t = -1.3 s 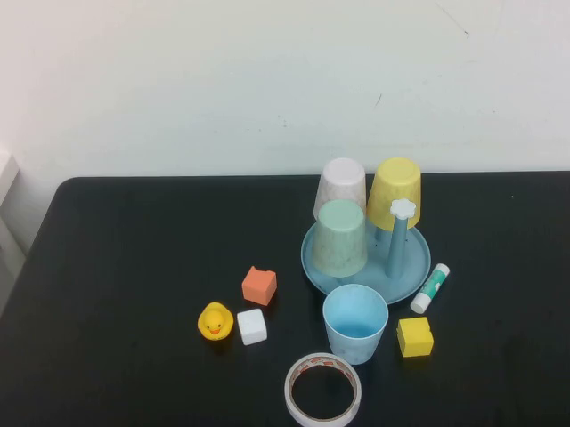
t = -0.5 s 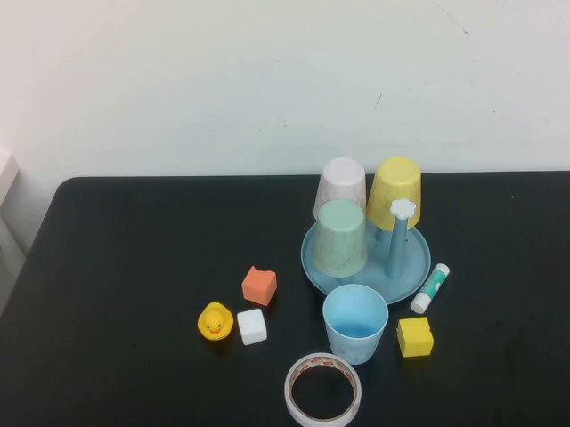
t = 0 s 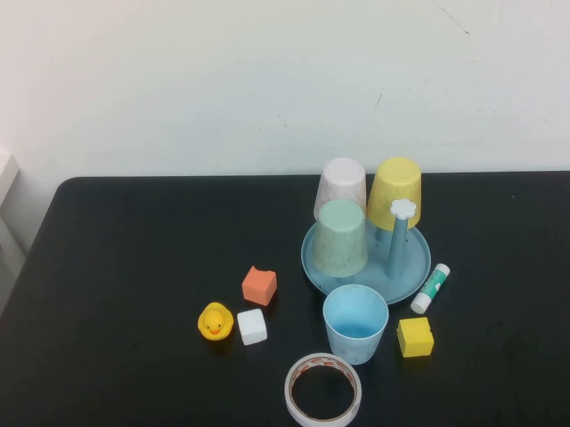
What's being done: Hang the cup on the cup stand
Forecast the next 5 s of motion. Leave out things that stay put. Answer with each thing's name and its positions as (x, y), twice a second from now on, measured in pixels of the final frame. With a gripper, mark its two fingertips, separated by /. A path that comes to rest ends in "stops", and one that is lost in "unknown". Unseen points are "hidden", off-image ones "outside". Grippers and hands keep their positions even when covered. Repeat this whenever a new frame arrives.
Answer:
light blue cup: (355, 324) (355, 324) (355, 324) (355, 324) (355, 324) (355, 324) (355, 324) (358, 326) (355, 321) (323, 223) (235, 229)
robot's left gripper: outside outside outside outside outside (58, 405)/(58, 405) (54, 395)/(54, 395) (51, 389)/(51, 389) (49, 386)/(49, 386) (87, 346)/(87, 346) (105, 326)/(89, 276)
robot's right gripper: outside outside outside outside outside (500, 354)/(500, 354) (366, 279)/(386, 266) (365, 324)/(386, 309) (372, 320)/(373, 319) (338, 214)/(339, 213) (248, 183)/(248, 180)

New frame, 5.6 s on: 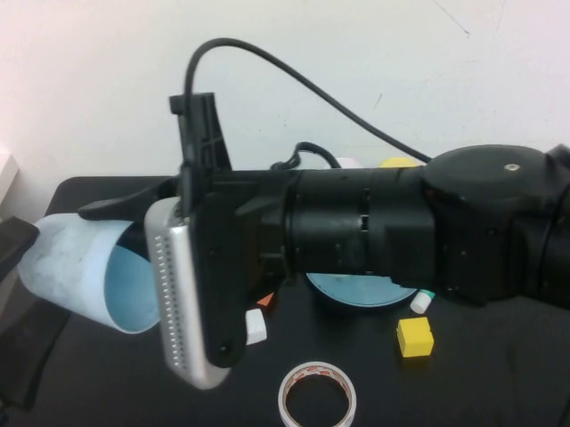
light blue cup: (93, 272) (31, 326) (21, 323) hidden (86, 56) (231, 84) (373, 136) (403, 181) (402, 216) (402, 228) (403, 230)
robot's left gripper: (75, 308)/(35, 237) (62, 301)/(19, 230) (44, 291)/(10, 234) outside outside outside/(353, 29) (456, 117)/(495, 150) (456, 162)/(493, 182) (453, 181)/(489, 201) (446, 128)/(488, 153) outside
robot's right gripper: (85, 228)/(85, 225) (5, 271)/(4, 267) (13, 266)/(11, 258) (39, 214)/(33, 139) outside outside outside outside outside outside outside

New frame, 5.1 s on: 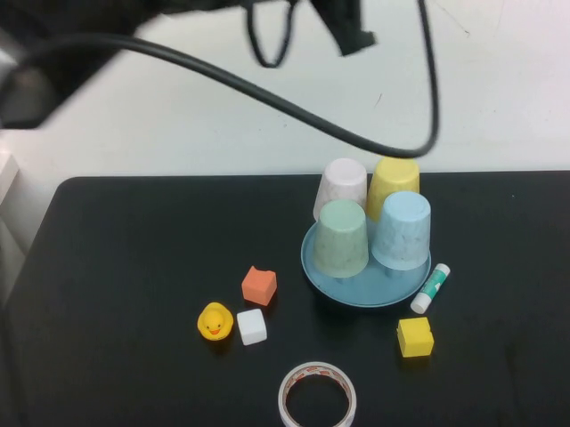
robot's left gripper: outside outside (192, 19)/(192, 19) outside (74, 257)/(74, 258) (101, 328)/(101, 329) (65, 356)/(65, 356) (64, 382)/(65, 383) stops
robot's right gripper: outside outside (434, 191)/(434, 191) outside outside outside outside outside outside outside outside

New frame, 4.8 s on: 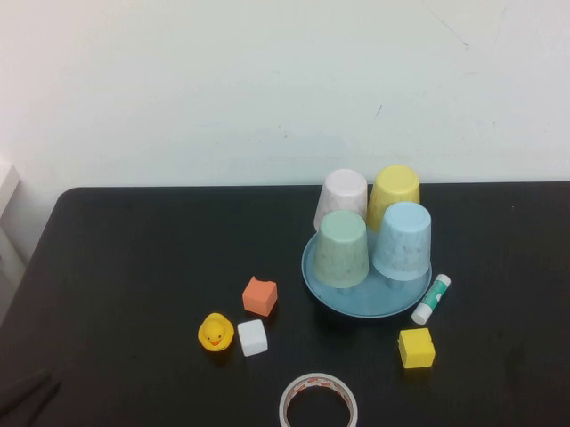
robot's left gripper: (65, 383)/(65, 384) (65, 383)/(65, 384) (65, 384)/(65, 384) (65, 384)/(65, 384) (65, 384)/(65, 384) (65, 384)/(65, 384) outside outside outside outside outside

